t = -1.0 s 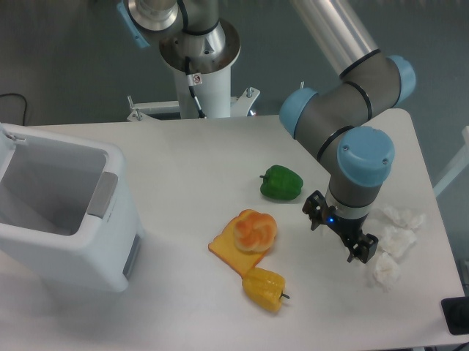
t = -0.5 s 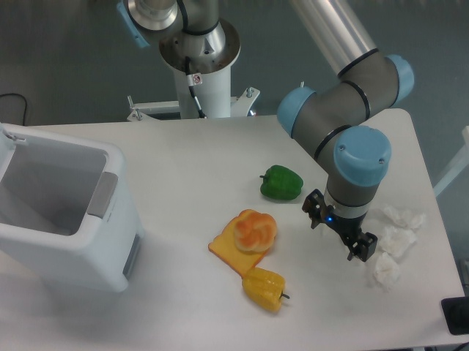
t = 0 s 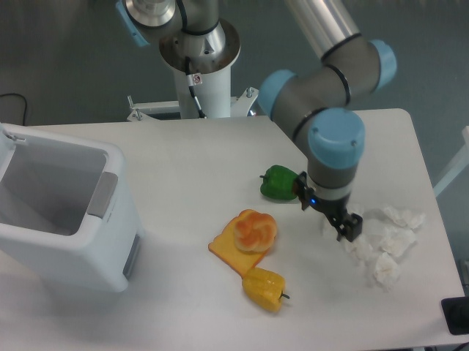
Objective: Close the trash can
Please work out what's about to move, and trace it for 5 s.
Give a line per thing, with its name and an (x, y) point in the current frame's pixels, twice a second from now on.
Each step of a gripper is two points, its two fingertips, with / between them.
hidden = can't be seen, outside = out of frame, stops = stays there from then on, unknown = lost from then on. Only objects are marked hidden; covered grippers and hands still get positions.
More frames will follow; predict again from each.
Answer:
gripper: (340, 239)/(309, 210) (322, 209)/(290, 184) (268, 191)/(235, 167) (214, 163)/(181, 139) (157, 130)/(120, 105) (97, 111)/(55, 83) (49, 97)/outside (13, 91)/outside outside (0, 106)/outside (18, 117)/outside

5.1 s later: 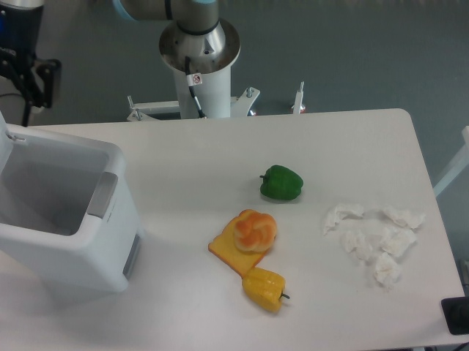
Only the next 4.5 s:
white trash can lid: (1, 143) (1, 143) (6, 156) (19, 170) (30, 176) (35, 178) (37, 179) stops
gripper: (24, 118)/outside (58, 143)/outside (88, 166)/(26, 149) (110, 182)/(51, 168) (121, 190)/(64, 177) (132, 200)/(77, 189) (134, 202)/(80, 192) (137, 203)/(82, 194) (161, 201)/(103, 192) (285, 226)/(233, 211)

